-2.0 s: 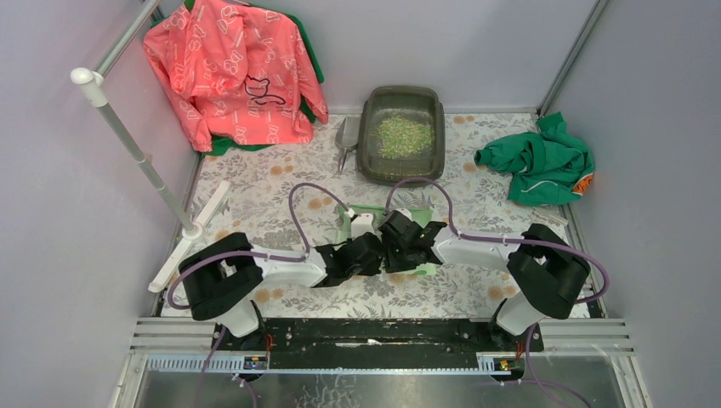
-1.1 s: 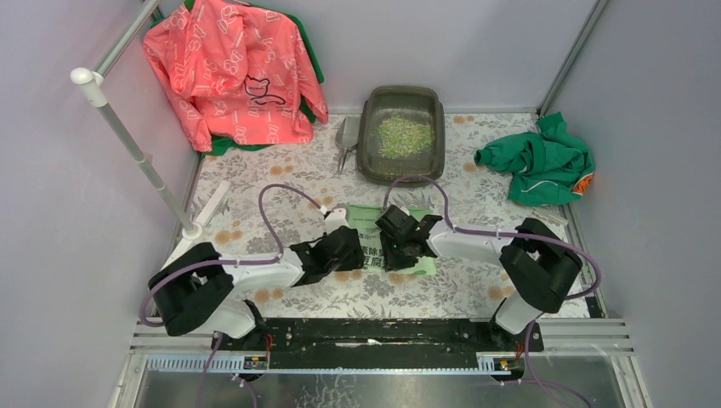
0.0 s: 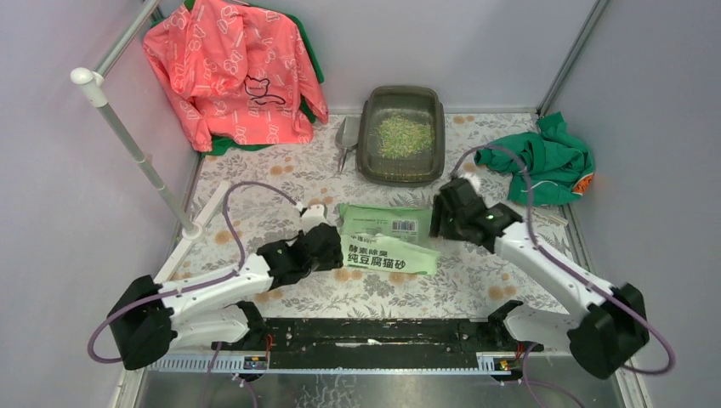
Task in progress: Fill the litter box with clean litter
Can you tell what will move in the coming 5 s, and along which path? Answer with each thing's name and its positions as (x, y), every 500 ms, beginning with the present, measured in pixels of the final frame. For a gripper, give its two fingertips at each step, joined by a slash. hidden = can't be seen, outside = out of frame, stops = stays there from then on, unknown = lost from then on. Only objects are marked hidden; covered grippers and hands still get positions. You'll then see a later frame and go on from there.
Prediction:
beige bag clip: (550, 216) hidden hidden hidden (534, 207) (515, 211) (484, 217) (472, 220) stops
robot's left gripper: (327, 258)/(342, 257) (342, 240)/(363, 241) (335, 223)/(358, 225) (344, 227)/(366, 230) (344, 226)/(366, 229) (342, 225)/(364, 227) (330, 227)/(353, 227) (332, 228)/(354, 228) (334, 227)/(361, 227) stops
robot's right gripper: (433, 228)/(454, 230) (498, 200)/(513, 211) (535, 204)/(545, 213) (544, 209)/(556, 224) (542, 202)/(558, 222) (530, 196)/(543, 209) (494, 209)/(498, 212) (479, 204)/(490, 211) (470, 227)/(486, 236) (470, 223)/(482, 231) (476, 217)/(476, 217)

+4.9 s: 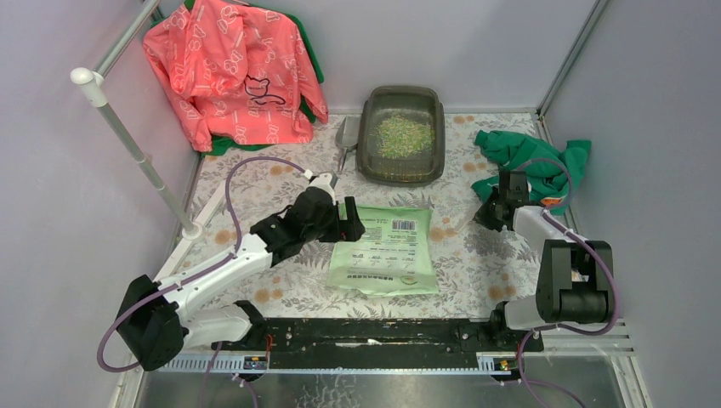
beige bag clip: (471, 220) (468, 220) (434, 212) (414, 203) (396, 200) (390, 196) (390, 197) (383, 241) (371, 306) (371, 329) (371, 343)
robot's left gripper: (335, 229)/(363, 228) (337, 229)/(364, 229) (353, 227)/(376, 230) (374, 237)/(389, 235) (395, 227)/(402, 223) (399, 225)/(401, 223) (394, 227)/(395, 227) (371, 257)/(372, 257) (365, 272)/(368, 272) (338, 251)/(357, 252) (328, 249)/(351, 249)
robot's right gripper: (475, 219)/(476, 220) (474, 218)/(474, 218) (442, 214)/(442, 214) (427, 205)/(427, 205) (401, 209)/(401, 209) (400, 204)/(400, 204) (396, 206)/(411, 212) (395, 203)/(414, 191) (376, 233)/(381, 220) (380, 288)/(391, 276) (381, 333)/(397, 320)

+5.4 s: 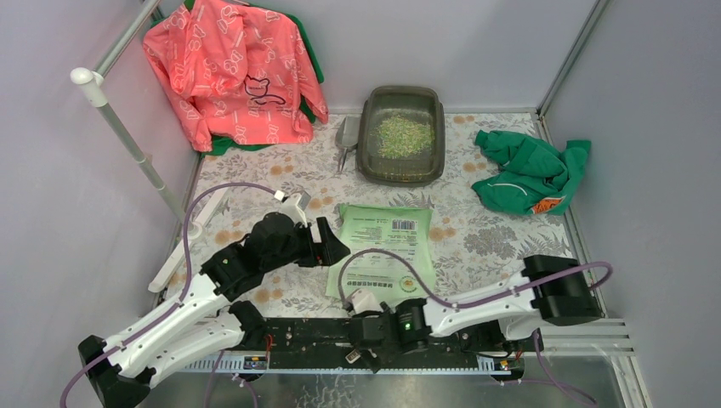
beige bag clip: (371, 343) (368, 345) (365, 348) hidden hidden (336, 258) (332, 258) (331, 258) (331, 259) (328, 261) (325, 263)
robot's left gripper: (326, 251)/(350, 252) (324, 251)/(347, 252) (324, 252)/(347, 252) (320, 248)/(344, 249) (313, 246)/(338, 245) (299, 242)/(326, 239) (299, 242)/(327, 239) (303, 258)/(328, 251) stops
robot's right gripper: (369, 361)/(389, 341) (364, 356)/(382, 339) (367, 355)/(381, 342) (371, 284)/(388, 278) (352, 232)/(368, 238) (317, 248)/(339, 260) (329, 238)/(352, 243) (344, 248)/(359, 248) (341, 259)/(353, 260) (336, 265)/(345, 266) (336, 266)/(338, 266)

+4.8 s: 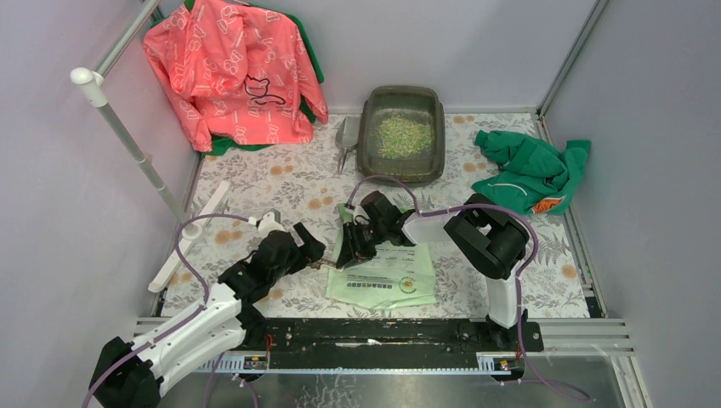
beige bag clip: (327, 261) (326, 264) (330, 258) (341, 236) (351, 216) (351, 212) (350, 210) (348, 210) (345, 212) stops
robot's left gripper: (301, 257)/(323, 246) (303, 259)/(324, 247) (309, 249)/(329, 238) (306, 236)/(325, 224) (322, 242)/(331, 227) (338, 225)/(334, 211) (338, 223)/(333, 210) (338, 224)/(334, 210) (338, 219)/(335, 209) stops
robot's right gripper: (337, 266)/(342, 266) (337, 268)/(339, 268) (345, 267)/(346, 267) (357, 243)/(358, 243) (375, 226)/(376, 227) (371, 227)/(372, 228) (368, 224)/(368, 224) (366, 224)/(367, 225) (363, 227)/(364, 227) (361, 226)/(362, 227) (359, 231)/(360, 232)

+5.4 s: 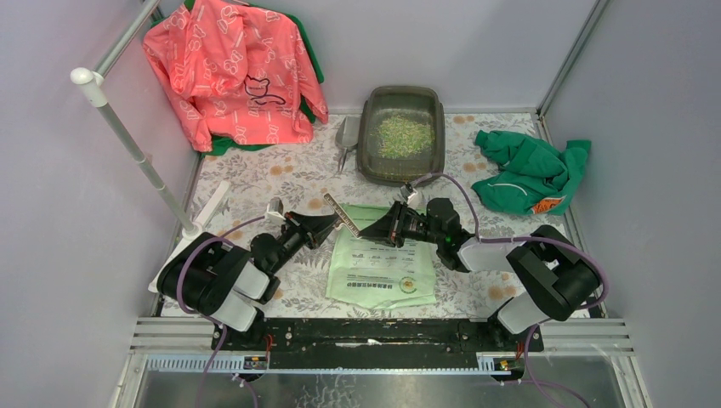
beige bag clip: (341, 214) (339, 216) (332, 212) (324, 208) (319, 221) (317, 227) stops
robot's left gripper: (337, 213)/(337, 213) (336, 214)/(336, 214) (328, 214)/(327, 213) (321, 208)/(321, 208) (314, 223)/(314, 223) stops
robot's right gripper: (360, 233)/(360, 234) (359, 234)/(365, 242) (368, 291)/(384, 279) (381, 312)/(396, 293) (359, 324)/(373, 302) (357, 319)/(367, 303) (363, 312)/(372, 299) (376, 306)/(376, 306) (382, 319)/(382, 319) (386, 314)/(386, 314) (378, 316)/(391, 303)

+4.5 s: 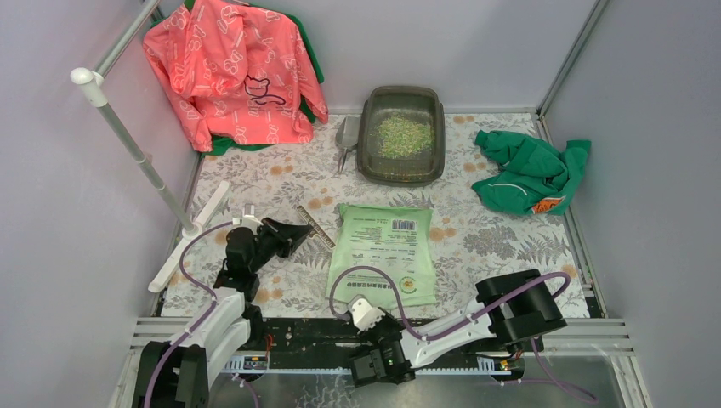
light green litter bag: (382, 256) (382, 256) (382, 256) (382, 256) (382, 256) (382, 251) (383, 244) (383, 240) stops
beige bag clip: (317, 227) (316, 227) (315, 227) (315, 227) (314, 228) (314, 228) (314, 229) (313, 227) (312, 226) (329, 236) (345, 246)
robot's left gripper: (312, 227)/(312, 227) (312, 226)/(312, 226) (311, 227)/(312, 227) (311, 228)/(311, 227) (310, 229)/(311, 229) (310, 229)/(311, 228) (310, 229)/(311, 229) (311, 230)/(311, 229) (309, 225)/(309, 225) (333, 242)/(333, 241) (340, 244)/(341, 244)
robot's right gripper: (386, 315)/(386, 315) (378, 315)/(392, 303) (357, 328)/(374, 304) (354, 314)/(370, 294) (354, 308)/(371, 288) (364, 294)/(383, 276) (372, 275)/(394, 258) (383, 252)/(406, 238) (383, 246)/(406, 233) (377, 246)/(402, 233) (375, 241)/(400, 228)

